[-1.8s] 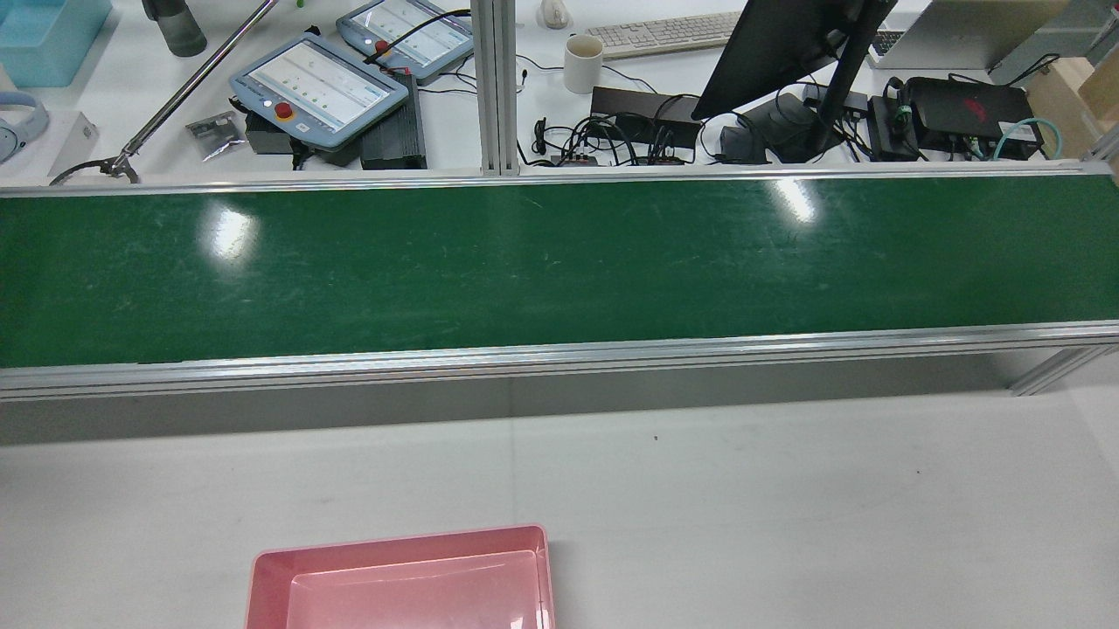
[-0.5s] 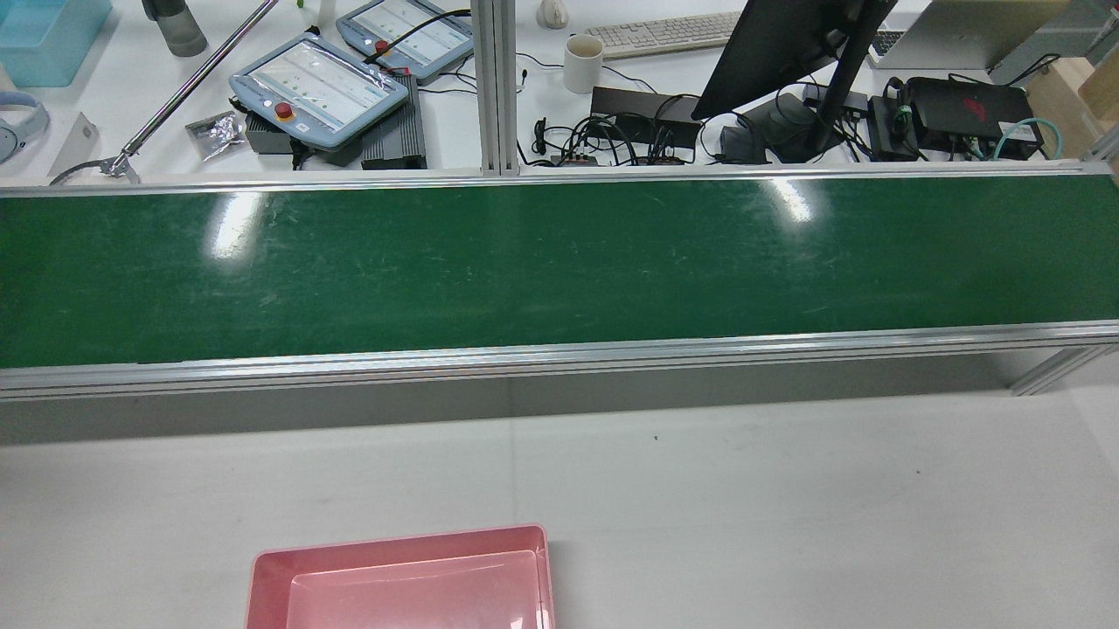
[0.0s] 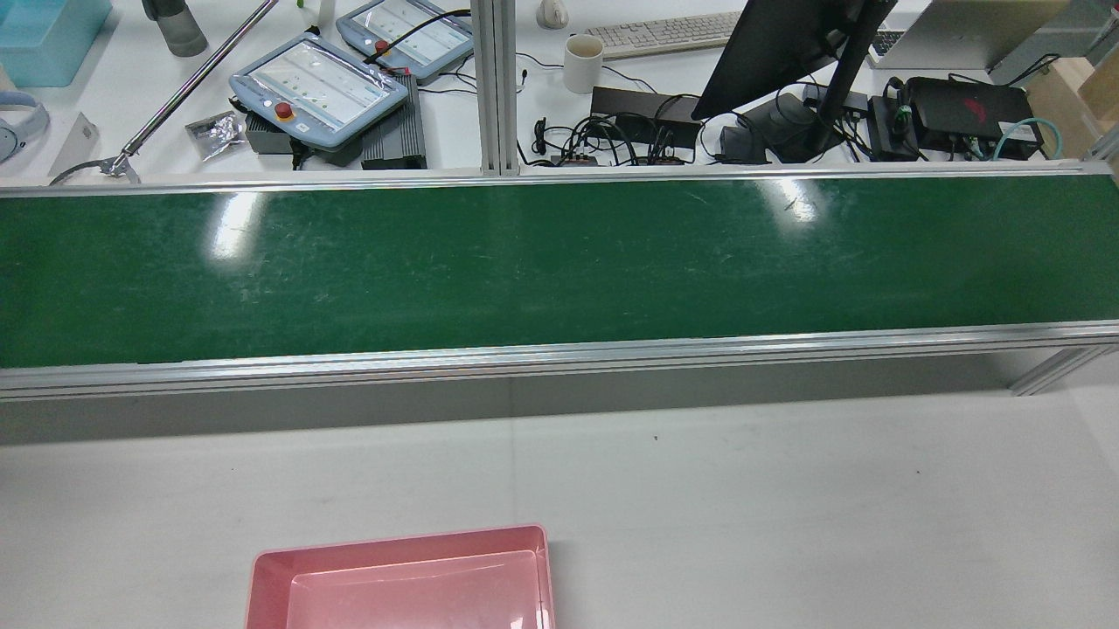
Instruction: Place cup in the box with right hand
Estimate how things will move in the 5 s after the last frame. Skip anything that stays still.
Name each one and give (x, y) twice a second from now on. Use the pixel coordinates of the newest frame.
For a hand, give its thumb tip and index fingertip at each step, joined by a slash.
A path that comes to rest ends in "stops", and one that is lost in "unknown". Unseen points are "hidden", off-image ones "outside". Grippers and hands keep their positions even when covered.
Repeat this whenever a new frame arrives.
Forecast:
blue plastic cup: hidden hidden (9, 227) (56, 222) (109, 219) (167, 217) (225, 216) (285, 214) (344, 212) (399, 210) (453, 209)
five-fingered robot hand: outside outside (960, 138)/(930, 54) (851, 205)/(830, 118) (785, 212)/(772, 142) (755, 197)/(747, 139) (744, 182)/(738, 125) (763, 186)/(759, 130) (783, 203)/(781, 148) stops

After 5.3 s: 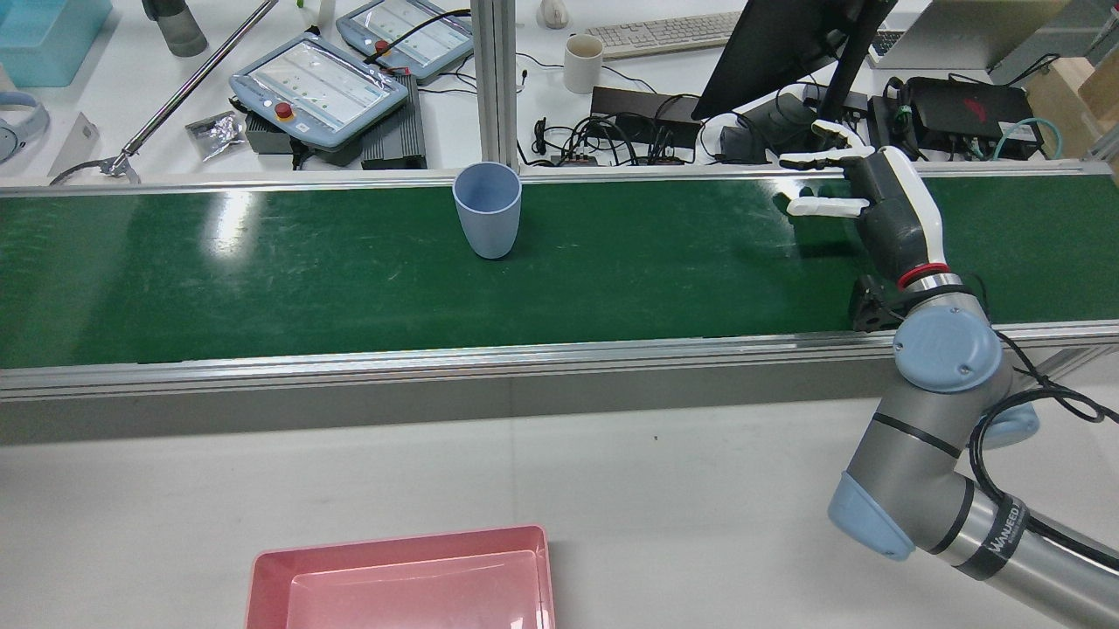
blue plastic cup: (488, 208) (547, 206) (600, 204) (652, 202) (702, 201) (752, 200) (797, 200) (801, 204) (816, 178) (804, 181) (715, 268)
five-fingered robot hand: (789, 208)/(780, 157) (797, 210)/(792, 147) (793, 212)/(788, 148) (786, 216)/(782, 142) (779, 226)/(785, 143) (772, 235)/(788, 144) (767, 244)/(791, 146) (781, 247)/(799, 155) (789, 218)/(812, 127) (775, 234)/(786, 132) (696, 381)/(646, 228)

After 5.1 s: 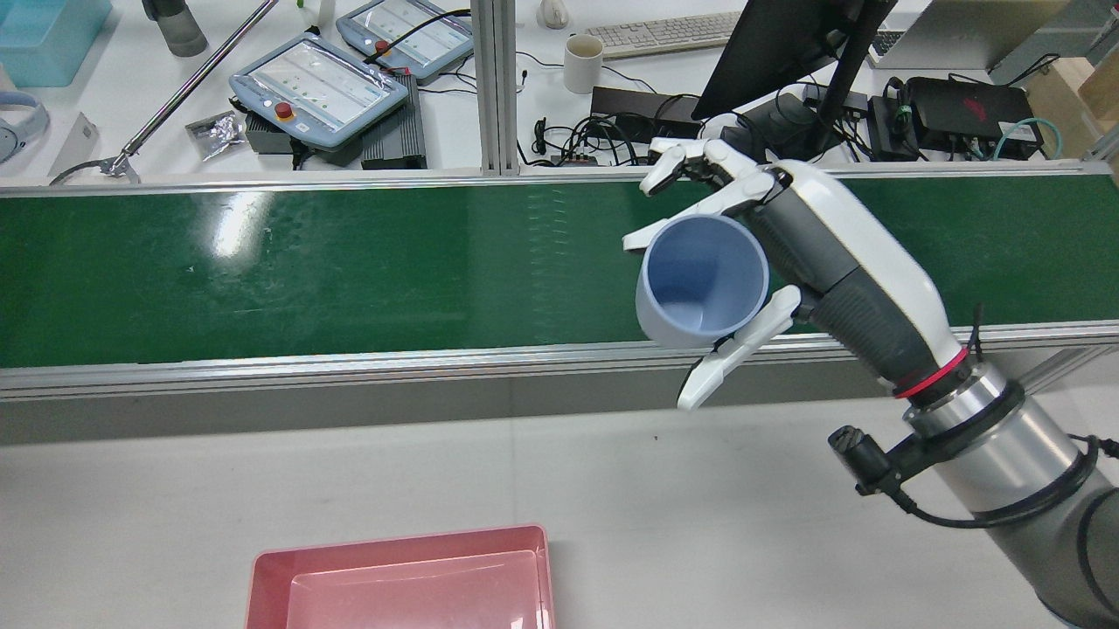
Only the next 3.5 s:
blue plastic cup: (701, 281) (573, 439) (484, 574) (467, 621) hidden hidden hidden hidden
five-fingered robot hand: (684, 404)/(624, 243) (575, 540)/(518, 398) (502, 627)/(441, 521) (486, 625)/(431, 533) (553, 589)/(494, 483) (715, 419)/(632, 319) outside outside

